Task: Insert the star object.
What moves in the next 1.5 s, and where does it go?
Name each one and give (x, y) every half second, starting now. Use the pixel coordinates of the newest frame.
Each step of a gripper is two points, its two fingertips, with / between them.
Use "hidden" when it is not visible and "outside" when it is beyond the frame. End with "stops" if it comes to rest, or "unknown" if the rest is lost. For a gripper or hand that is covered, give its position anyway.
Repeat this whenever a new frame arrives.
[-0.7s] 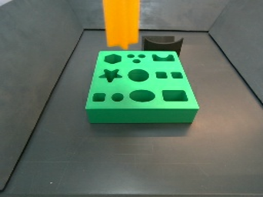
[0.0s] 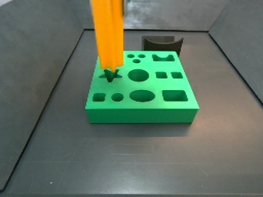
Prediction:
orange star peg: (108, 27) (107, 42) (109, 47) (109, 53)
robot gripper: (95, 15)/(125, 16) (92, 30)/(122, 31) (96, 35)/(124, 38) (97, 43)/(124, 46)

